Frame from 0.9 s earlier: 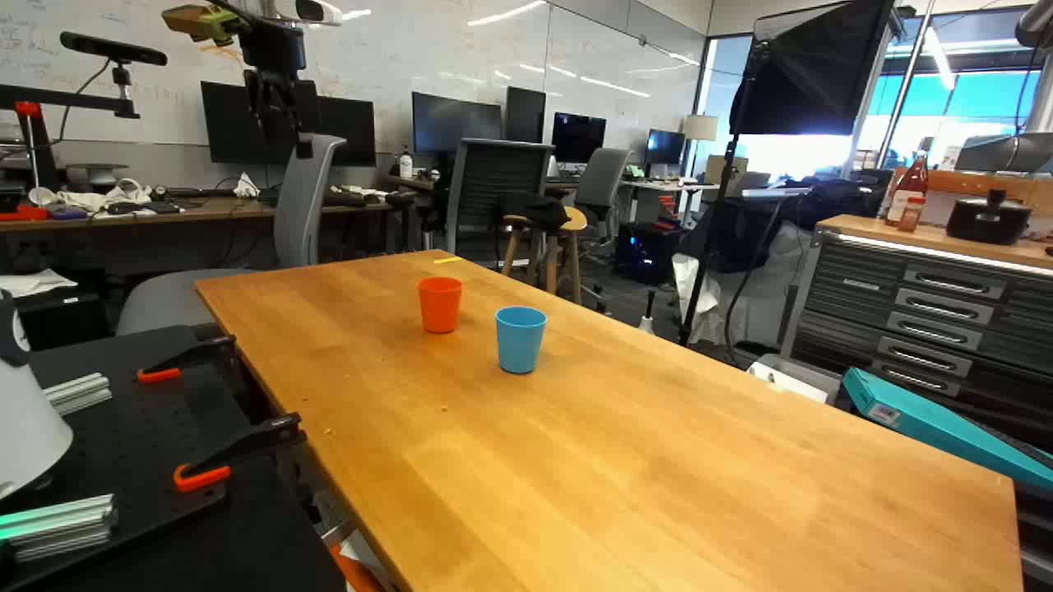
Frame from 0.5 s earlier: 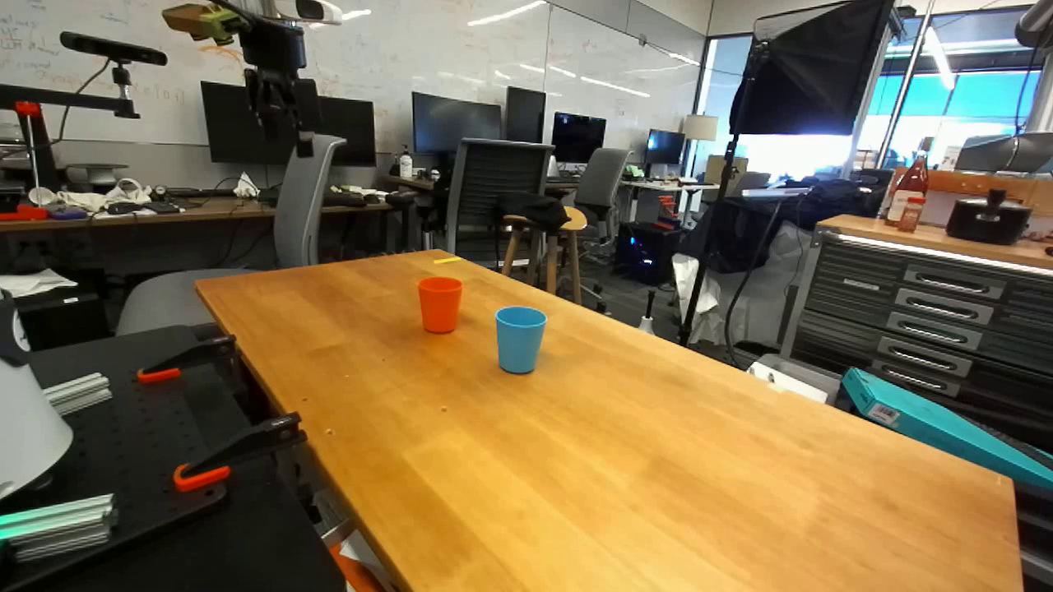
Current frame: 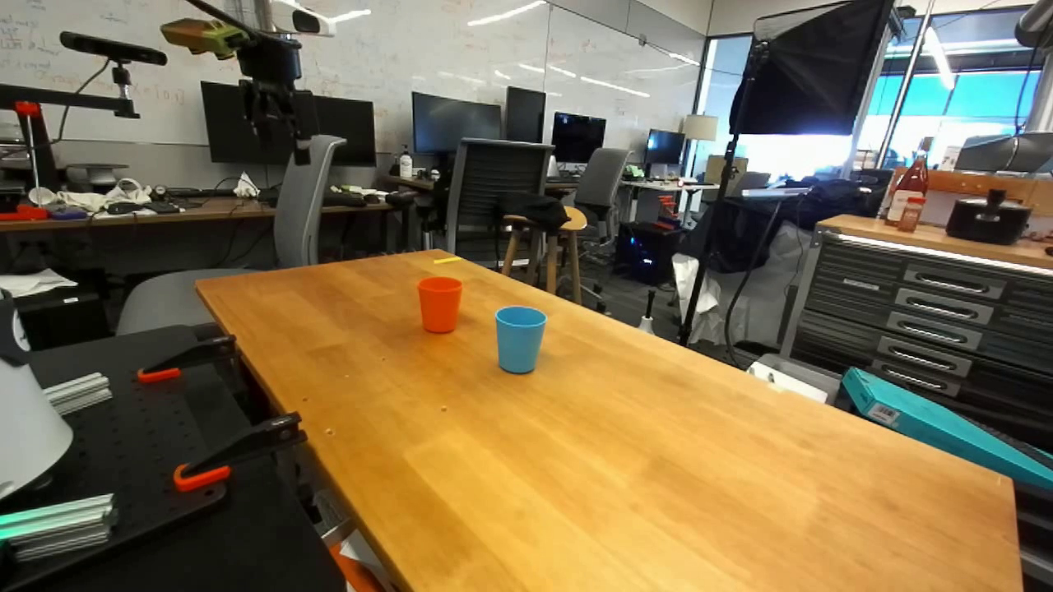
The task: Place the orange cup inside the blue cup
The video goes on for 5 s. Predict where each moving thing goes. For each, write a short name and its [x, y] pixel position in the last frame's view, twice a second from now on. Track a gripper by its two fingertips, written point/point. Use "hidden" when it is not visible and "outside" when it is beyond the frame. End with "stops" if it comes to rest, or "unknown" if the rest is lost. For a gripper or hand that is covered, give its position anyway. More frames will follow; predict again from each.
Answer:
orange cup: [439, 304] [439, 304] [439, 304] [439, 304] [439, 304] [439, 304] [439, 304] [439, 304] [439, 304] [435, 303] [453, 287]
gripper: [303, 164]/[270, 154] [275, 190]/[237, 179] [276, 196]/[238, 183] [315, 196]/[281, 185] [422, 215]/[396, 208] [450, 239]/[431, 237] [447, 252]/[431, 251] [445, 273]/[431, 271] [436, 287]/[426, 282] [432, 294]/[429, 292] [443, 282]/[442, 282]

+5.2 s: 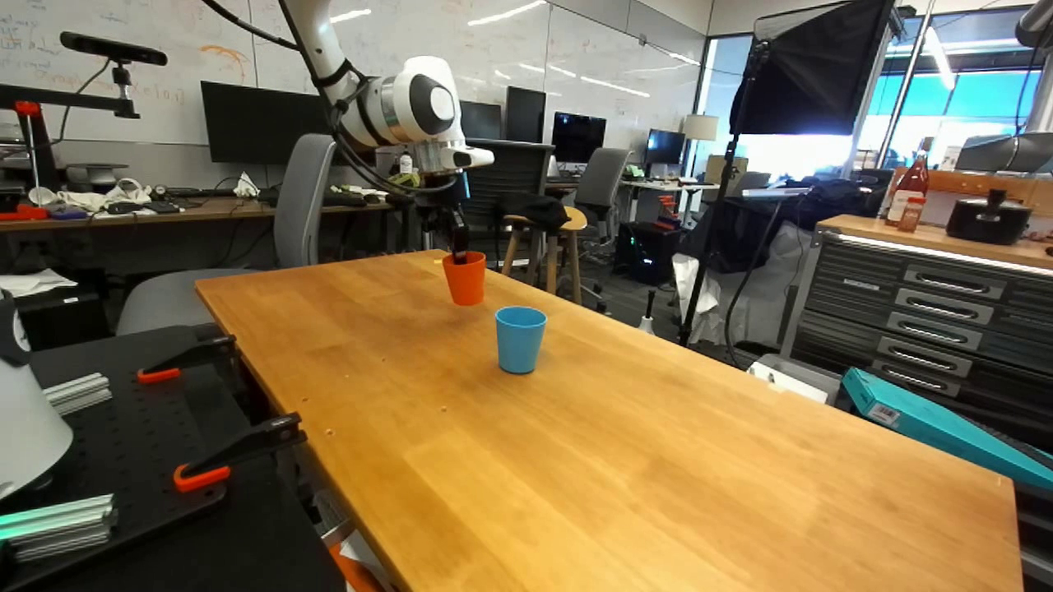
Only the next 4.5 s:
orange cup: [466, 278] [503, 261] [541, 245] [533, 260] [524, 274] [517, 289] [518, 307] [520, 324] stops
gripper: [461, 270]/[461, 269] [516, 247]/[515, 247] [541, 238]/[540, 238] [549, 244]/[549, 245] [524, 277]/[523, 277] [519, 279]/[519, 279] [519, 279]/[518, 278] [508, 253]/[506, 247] [490, 230]/[482, 214] [509, 220]/[495, 205]

